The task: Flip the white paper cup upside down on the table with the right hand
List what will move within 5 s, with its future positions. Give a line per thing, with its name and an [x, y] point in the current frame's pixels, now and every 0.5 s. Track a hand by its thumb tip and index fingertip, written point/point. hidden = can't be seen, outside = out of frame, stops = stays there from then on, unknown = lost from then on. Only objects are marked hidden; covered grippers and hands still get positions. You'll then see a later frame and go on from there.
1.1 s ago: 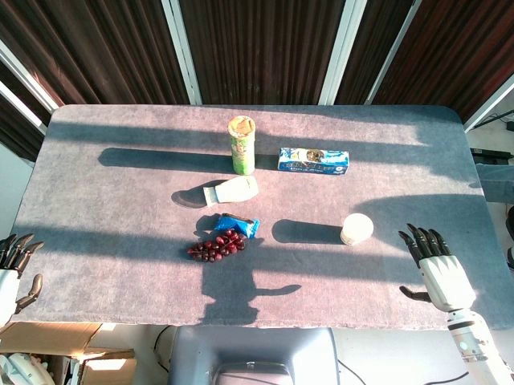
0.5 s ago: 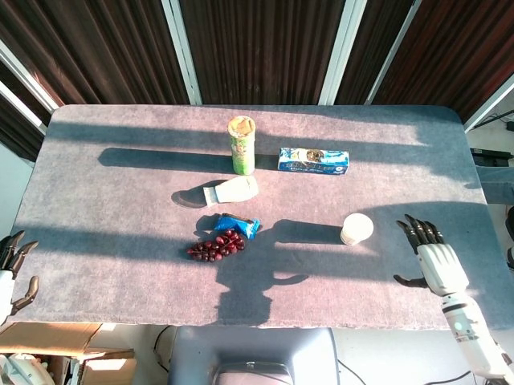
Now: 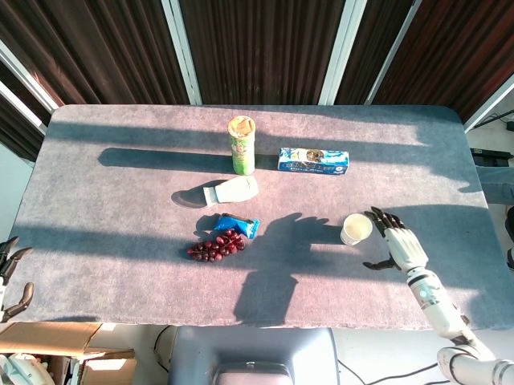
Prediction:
white paper cup: [357, 229] [357, 229] [358, 229] [356, 231] [352, 234] [349, 240] [350, 238] [348, 228] stops
left robot hand: [30, 283]/[32, 249] [27, 284]/[30, 250] [31, 286]/[34, 252] [31, 287]/[35, 253] [32, 287]/[36, 254] [32, 288]/[35, 254] [33, 288]/[37, 254] stops
right robot hand: [363, 263]/[365, 212] [349, 252]/[352, 202] [348, 244]/[349, 208] [349, 243]/[346, 215] [348, 245]/[340, 221] [345, 251]/[334, 228] [346, 252]/[328, 214] [349, 243]/[333, 203] [361, 247]/[355, 204] [358, 251]/[359, 206] [350, 249]/[353, 208]

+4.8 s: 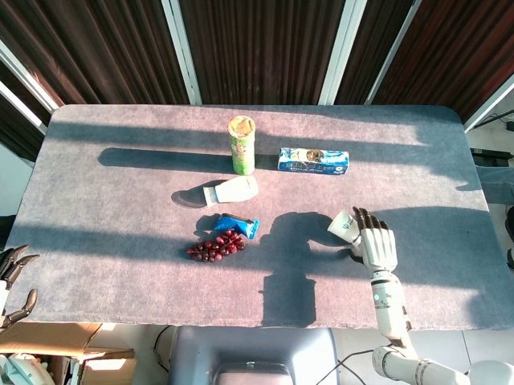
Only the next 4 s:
white paper cup: [348, 228] [348, 228] [351, 219] [344, 217] [341, 229] [339, 236] [334, 235] stops
right robot hand: [350, 251]/[353, 208] [349, 247]/[353, 209] [353, 235]/[354, 205] [351, 230]/[345, 205] [349, 236]/[336, 220] [346, 240]/[330, 230] [345, 239]/[325, 229] [353, 238]/[329, 211] [373, 248]/[362, 203]

